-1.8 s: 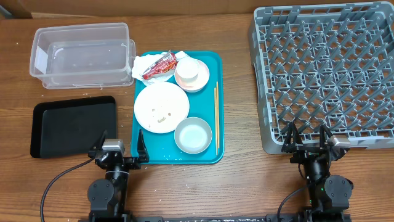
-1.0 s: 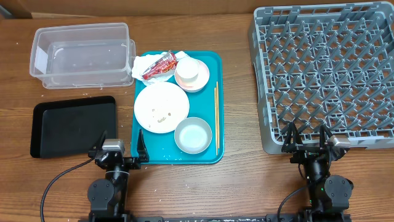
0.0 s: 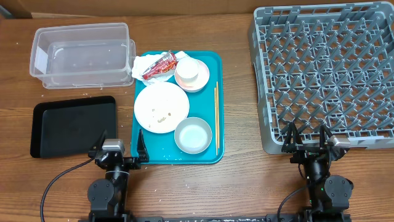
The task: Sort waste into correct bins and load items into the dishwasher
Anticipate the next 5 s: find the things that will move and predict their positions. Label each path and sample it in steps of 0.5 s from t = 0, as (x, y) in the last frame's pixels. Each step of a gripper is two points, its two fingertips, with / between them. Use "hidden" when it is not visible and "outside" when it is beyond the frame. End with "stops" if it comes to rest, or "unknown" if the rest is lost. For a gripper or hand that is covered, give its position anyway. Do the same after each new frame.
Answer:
red snack wrapper: (160, 65) (160, 65) (160, 65) (160, 65) (160, 65) (160, 66) (160, 66) (157, 64) (136, 52) (116, 39) (100, 34)
robot's left gripper: (107, 131)/(140, 130) (107, 131)/(140, 130) (138, 124)/(159, 142) (123, 105)/(154, 117) (138, 15)/(164, 14) (141, 26)/(170, 21) (147, 48)/(168, 52) (156, 60)/(168, 65) (162, 62)/(162, 62) (150, 18)/(150, 18) (71, 27)/(73, 23)

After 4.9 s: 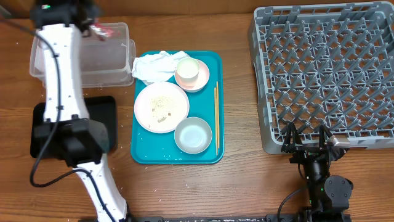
red snack wrapper: (100, 30) (99, 51) (98, 59) (98, 59) (98, 59) (98, 59) (98, 59) hidden hidden hidden hidden
crumpled white napkin: (158, 67) (158, 67) (158, 67) (158, 67) (150, 57) (134, 40) (105, 37) (100, 50) (97, 59) stops
robot's left gripper: (83, 19)/(83, 19) (82, 40)/(91, 11) (146, 34)/(169, 32) (152, 56)/(172, 60) (159, 66)/(167, 67) (153, 40)/(153, 40) (80, 21)/(83, 17) (69, 45)/(83, 16) (20, 65)/(33, 29) (20, 81)/(36, 47) (20, 81)/(35, 48)
robot's right gripper: (290, 124)/(321, 125) (290, 124)/(321, 125) (290, 124)/(321, 125) (290, 123)/(321, 125) (290, 124)/(321, 125) (290, 124)/(321, 125) (290, 124)/(321, 125) (290, 124)/(321, 125) (290, 124)/(321, 125) (287, 123)/(314, 119) (388, 154)/outside

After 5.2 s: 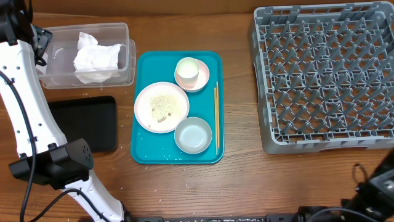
grey bowl: (193, 135) (193, 135) (193, 135) (193, 135) (193, 135) (193, 135) (193, 135) (194, 134) (195, 133) (198, 126) (279, 51)
robot's right gripper: outside (332, 1)/outside (251, 46)/(273, 52) (185, 124)/(214, 113) (170, 144)/(189, 130) (174, 149)/(188, 139) (180, 142)/(180, 142) (171, 127)/(181, 122) (178, 151)/(186, 146) (184, 141)/(184, 141) (260, 34)/(260, 34)

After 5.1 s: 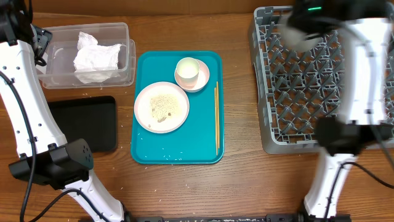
grey bowl: (299, 33) (315, 28) (319, 33) (326, 41) (329, 48) (332, 53) (331, 54) (328, 59) stops
robot's right gripper: (291, 22)/(291, 22) (344, 0)/(344, 0) (323, 26)/(323, 26) (339, 36)/(338, 44) (376, 19)/(381, 35) (346, 24)/(347, 25) (338, 47)/(338, 47) (328, 67)/(328, 67) (257, 52)/(272, 57) (169, 57)/(194, 47) (170, 78)/(185, 70)

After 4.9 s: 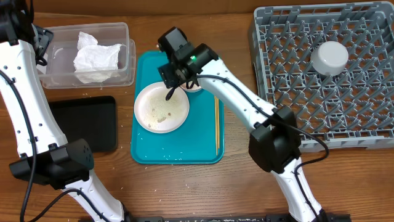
white cup: hidden hidden hidden hidden (316, 16) (314, 52) (306, 68) (302, 65) (308, 67) (310, 75) (311, 76)
robot's right gripper: (168, 78)/(185, 70) (175, 82)/(186, 76) (182, 81)/(183, 81) (209, 39)/(209, 39) (320, 7)/(320, 7) (323, 42)/(323, 42) (317, 61)/(317, 61) (313, 58)/(313, 58) (321, 68)/(321, 72) (346, 51)/(349, 57) (306, 60)/(306, 60)

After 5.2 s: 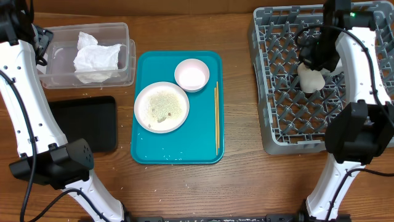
small pink bowl: (191, 75) (191, 75) (191, 75) (191, 75) (191, 75) (192, 75) (194, 72) (235, 57) (329, 34) (364, 51) (349, 63)
robot's right gripper: (307, 68)/(307, 68) (324, 77)/(324, 77) (247, 25)/(265, 29) (179, 66)/(198, 61) (166, 85)/(180, 79) (172, 88)/(184, 83) (181, 86)/(182, 86) (208, 48)/(208, 48) (337, 13)/(337, 13) (359, 38)/(359, 38) (360, 50)/(360, 50)

